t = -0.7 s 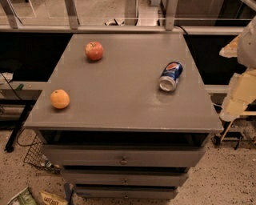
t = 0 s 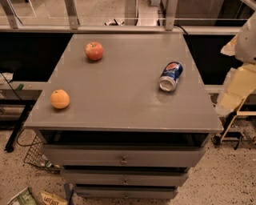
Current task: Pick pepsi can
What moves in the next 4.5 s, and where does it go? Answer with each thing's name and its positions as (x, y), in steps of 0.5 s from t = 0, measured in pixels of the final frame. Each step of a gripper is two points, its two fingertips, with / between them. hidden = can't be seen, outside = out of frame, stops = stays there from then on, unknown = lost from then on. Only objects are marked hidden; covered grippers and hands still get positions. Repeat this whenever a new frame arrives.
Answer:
blue Pepsi can: (171, 76) (171, 76) (171, 76) (171, 76) (171, 76) (171, 76) (171, 76) (169, 76) (167, 72) (162, 65)
robot gripper with yellow fingers: (218, 113)/(221, 52) (200, 100)/(212, 53) (181, 86)/(203, 54) (166, 75)/(197, 58) (157, 68)/(199, 67) (150, 65)/(199, 75) (149, 70)/(194, 78) (155, 74)/(184, 80) (156, 74)/(179, 78) (153, 69)/(174, 70)

